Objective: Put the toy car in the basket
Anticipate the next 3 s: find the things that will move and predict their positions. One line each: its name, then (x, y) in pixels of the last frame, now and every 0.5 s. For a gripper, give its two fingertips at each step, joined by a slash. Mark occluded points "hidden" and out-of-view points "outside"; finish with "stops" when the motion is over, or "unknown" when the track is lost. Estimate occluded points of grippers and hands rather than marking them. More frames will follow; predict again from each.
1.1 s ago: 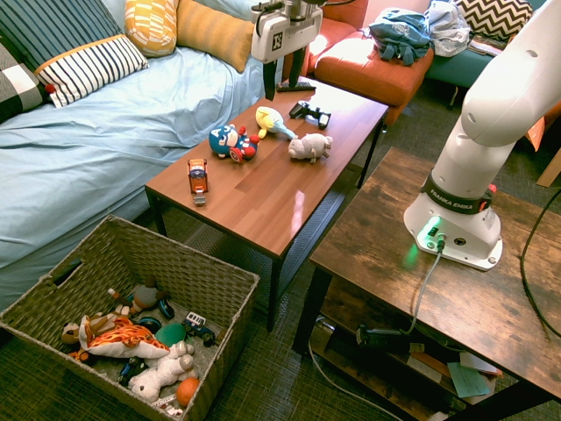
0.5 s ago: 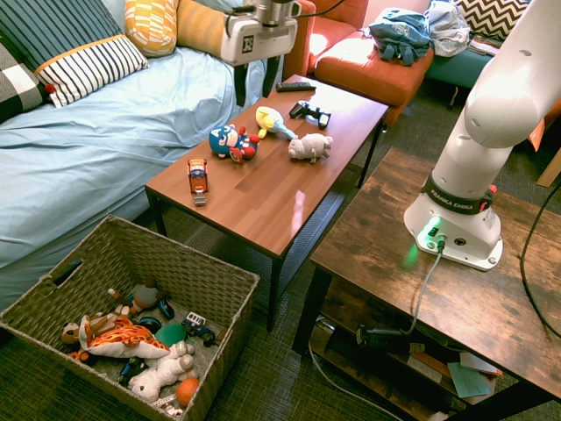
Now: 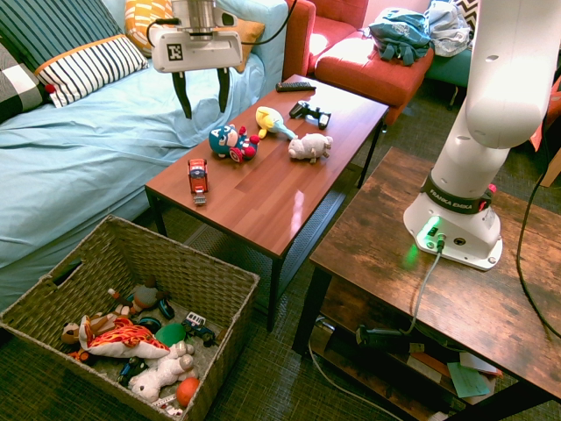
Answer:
red toy fire truck: (198, 180) (198, 180) (198, 180) (198, 180) (194, 176) (177, 185) (152, 205)
robot gripper: (189, 118)/(223, 112) (177, 157)/(210, 150) (181, 175)/(212, 168) (183, 174)/(208, 168) (184, 171)/(203, 164) (167, 182)/(184, 174) (140, 204)/(159, 192)

